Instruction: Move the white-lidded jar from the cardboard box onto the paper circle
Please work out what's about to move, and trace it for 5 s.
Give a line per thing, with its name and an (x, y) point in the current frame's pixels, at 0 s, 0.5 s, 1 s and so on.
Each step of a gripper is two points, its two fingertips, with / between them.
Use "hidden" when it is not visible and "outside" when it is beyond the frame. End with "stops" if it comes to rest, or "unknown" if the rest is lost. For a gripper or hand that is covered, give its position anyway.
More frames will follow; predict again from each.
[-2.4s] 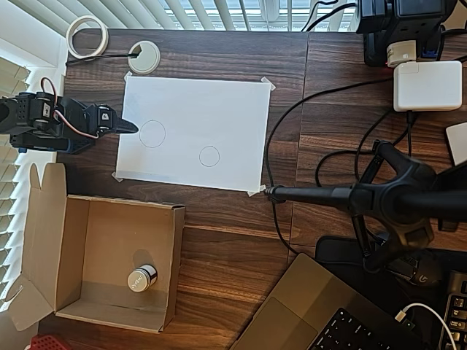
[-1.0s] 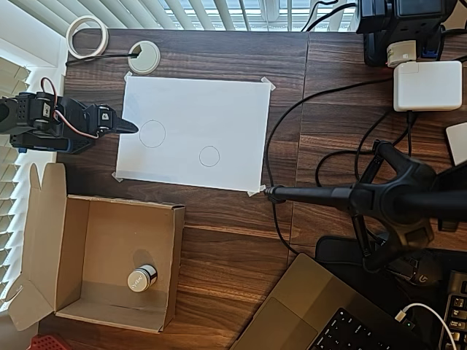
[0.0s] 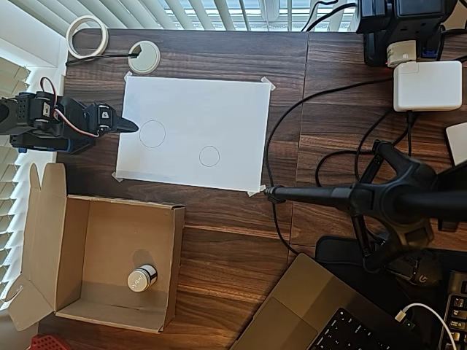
black robot gripper: (139, 129)/(137, 131) (139, 131)/(136, 140) (139, 132)/(134, 150) (142, 166)/(133, 187) (150, 248)/(131, 264) (155, 294)/(128, 311) (155, 286)/(125, 309) (158, 282)/(129, 305) (159, 281)/(132, 303) (158, 282)/(133, 301) (157, 284)/(134, 299)

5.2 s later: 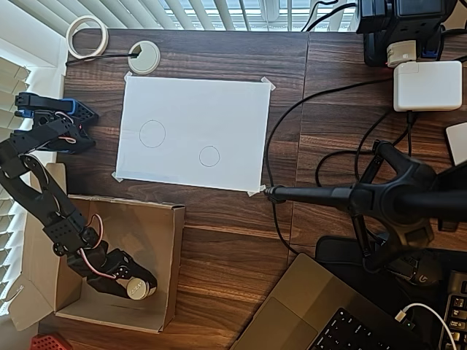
white-lidded jar: (142, 287) (140, 263) (152, 227) (203, 158) (211, 158) (207, 150) (205, 155) (206, 157) stops
black robot gripper: (156, 284)/(134, 298) (155, 254)/(131, 279) (165, 212)/(144, 245) (213, 143)/(205, 174) (219, 144)/(214, 171) (214, 137)/(211, 163) (213, 142)/(209, 167) (214, 143)/(210, 168) (216, 141)/(211, 168) (209, 132)/(204, 160) (181, 123)/(176, 141)

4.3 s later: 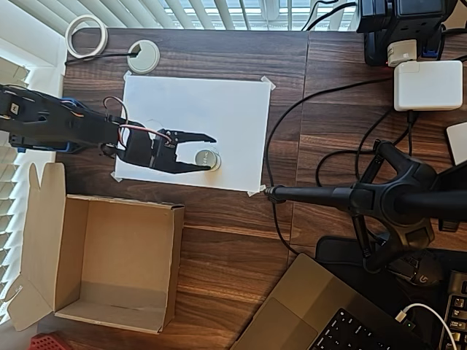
black robot gripper: (217, 141)/(212, 168) (195, 123)/(189, 149) (163, 124)/(159, 133) (145, 125)/(143, 129) (138, 127)/(136, 128) stops

